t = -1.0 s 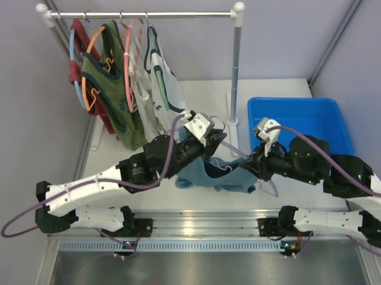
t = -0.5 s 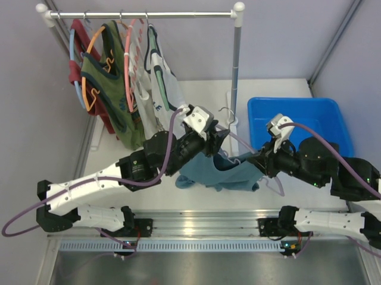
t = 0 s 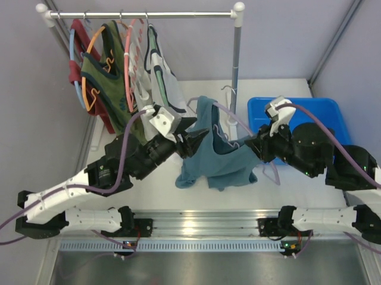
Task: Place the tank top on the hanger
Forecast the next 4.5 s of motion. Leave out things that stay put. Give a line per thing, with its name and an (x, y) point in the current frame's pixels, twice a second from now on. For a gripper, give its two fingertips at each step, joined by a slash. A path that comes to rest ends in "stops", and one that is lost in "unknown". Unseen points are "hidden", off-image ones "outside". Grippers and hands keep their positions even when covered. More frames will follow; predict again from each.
teal blue tank top: (215, 153) (223, 136) (220, 121) (214, 107) (211, 99) (208, 95) (207, 97) stops
lavender hanger: (234, 132) (237, 104) (231, 84) (223, 65) (217, 59) (212, 59) (210, 62) (209, 64) stops
robot's left gripper: (197, 118)/(208, 128) (183, 115)/(195, 125) (170, 120)/(182, 129) (156, 123)/(168, 131) (156, 125)/(168, 132) (156, 126)/(168, 133) (154, 126)/(166, 133) (155, 126)/(167, 133) (159, 126)/(171, 134) (164, 132)/(176, 138)
robot's right gripper: (247, 139)/(249, 137) (249, 101)/(252, 100) (236, 83)/(239, 82) (226, 67)/(229, 66) (216, 57)/(219, 56) (210, 58)/(213, 58) (208, 63)/(211, 62) (207, 60)/(218, 59) (212, 64)/(230, 62) (255, 112)/(276, 110)

